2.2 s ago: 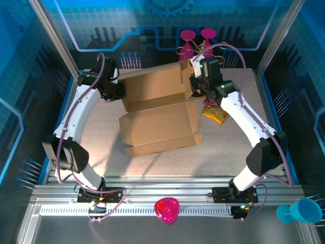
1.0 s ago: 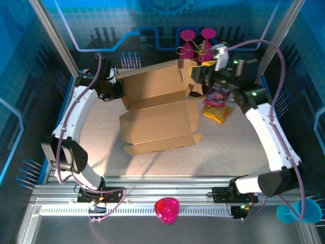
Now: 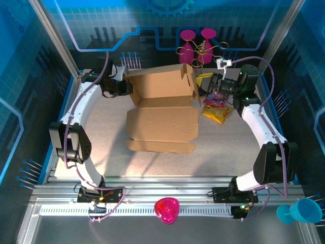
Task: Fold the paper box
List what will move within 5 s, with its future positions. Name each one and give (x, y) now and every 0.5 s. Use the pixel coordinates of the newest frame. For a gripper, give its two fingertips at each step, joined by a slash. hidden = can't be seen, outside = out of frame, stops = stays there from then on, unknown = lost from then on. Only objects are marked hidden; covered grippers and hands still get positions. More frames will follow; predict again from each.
robot's right gripper: (196, 80)/(198, 78) (187, 83)/(191, 79) (183, 83)/(190, 77) (181, 86)/(187, 80) (182, 87)/(185, 83) (186, 84)/(187, 83) (190, 86)/(193, 83) (185, 85)/(190, 80) (186, 87)/(188, 84) (184, 85)/(190, 80) (183, 80)/(191, 75)

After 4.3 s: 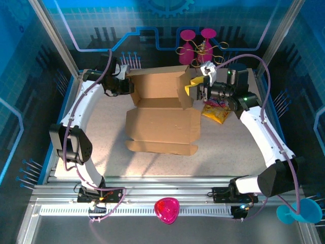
brown cardboard box: (162, 110) (164, 108) (166, 106) (168, 104) (170, 104) (170, 106) (170, 107) (167, 110) (165, 114) stops
robot's left gripper: (133, 91)/(134, 90) (132, 91)/(132, 91) (132, 91)/(133, 91) (132, 92)/(133, 92) (133, 93)/(134, 93) (133, 95)/(133, 95) (132, 95)/(133, 95) (132, 96)/(133, 96) (131, 99)/(132, 99) (130, 102)/(131, 102) (129, 101)/(130, 100)
robot's right gripper: (186, 88)/(190, 83) (181, 82)/(189, 76) (186, 75)/(190, 73) (189, 71)/(189, 71) (191, 70)/(193, 70) (187, 70)/(194, 67) (190, 70)/(191, 70) (192, 73)/(193, 72) (190, 80)/(191, 80) (187, 84)/(189, 83) (184, 94)/(193, 92)

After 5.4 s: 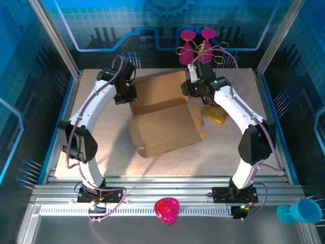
robot's right gripper: (184, 89)/(193, 86) (179, 82)/(186, 80) (183, 92)/(191, 89) (182, 95)/(191, 92) (180, 91)/(185, 89) (185, 88)/(185, 88) (186, 89)/(187, 89) (185, 80)/(195, 78) (185, 79)/(188, 78) (188, 77)/(189, 76) (188, 79)/(189, 79)

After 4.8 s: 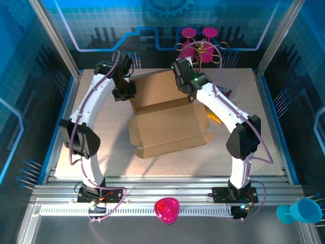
brown cardboard box: (166, 113) (163, 116) (159, 117) (155, 116) (151, 116) (151, 116) (152, 115) (148, 118) (142, 121) (144, 121) (146, 119)
robot's left gripper: (130, 99)/(131, 99) (129, 99)/(130, 99) (129, 99)/(130, 99) (123, 98)/(136, 95) (106, 116)/(117, 108) (112, 138)/(121, 129) (121, 134)/(124, 129) (116, 115)/(116, 115) (116, 99)/(116, 100) (130, 92)/(131, 92) (140, 90)/(140, 90)
robot's right gripper: (189, 79)/(189, 78) (188, 83)/(189, 82) (189, 85)/(190, 85) (188, 91)/(189, 91) (190, 105)/(191, 106) (189, 111)/(189, 111) (188, 114)/(188, 114) (173, 122)/(181, 130) (164, 104)/(176, 112) (168, 91)/(178, 85) (162, 89)/(169, 81)

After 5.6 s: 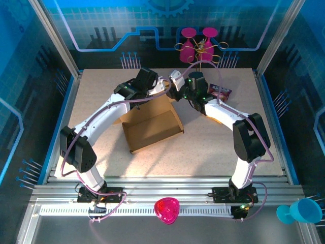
brown cardboard box: (148, 115) (148, 115) (150, 114) (152, 113) (150, 112) (149, 110) (149, 110) (149, 113) (149, 117) (149, 117) (149, 108)
robot's left gripper: (143, 88)/(143, 89) (142, 79)/(148, 89) (86, 100)/(103, 99) (102, 111)/(116, 110) (112, 105)/(119, 106) (118, 103)/(120, 103) (120, 104)/(120, 104) (119, 112)/(119, 112) (120, 119)/(120, 119) (121, 116)/(121, 116) (122, 102)/(122, 102)
robot's right gripper: (165, 89)/(168, 84) (168, 89)/(168, 89) (175, 91)/(176, 90) (176, 91)/(177, 91) (175, 91)/(176, 91) (171, 89)/(172, 89) (172, 91)/(172, 90) (173, 95)/(173, 95) (173, 100)/(173, 100) (172, 98)/(172, 98) (171, 88)/(173, 88)

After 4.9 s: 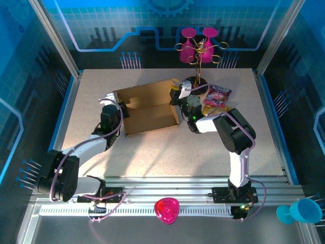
brown cardboard box: (148, 107) (150, 113) (151, 116) (152, 117) (152, 118) (152, 119) (151, 120) (150, 119) (150, 123) stops
robot's left gripper: (122, 101)/(122, 101) (123, 107)/(123, 107) (124, 108)/(124, 108) (124, 108)/(124, 108) (125, 109)/(125, 109) (125, 109)/(125, 109) (126, 109)/(126, 109) (126, 108)/(126, 108) (126, 111)/(126, 111) (120, 124)/(129, 119) (118, 137)/(124, 130)
robot's right gripper: (172, 87)/(172, 87) (171, 95)/(179, 94) (176, 98)/(186, 97) (200, 80)/(207, 84) (191, 92)/(197, 99) (183, 93)/(188, 102) (178, 95)/(181, 106) (176, 96)/(179, 106) (177, 108)/(180, 115) (177, 113)/(180, 117) (177, 114)/(180, 117)

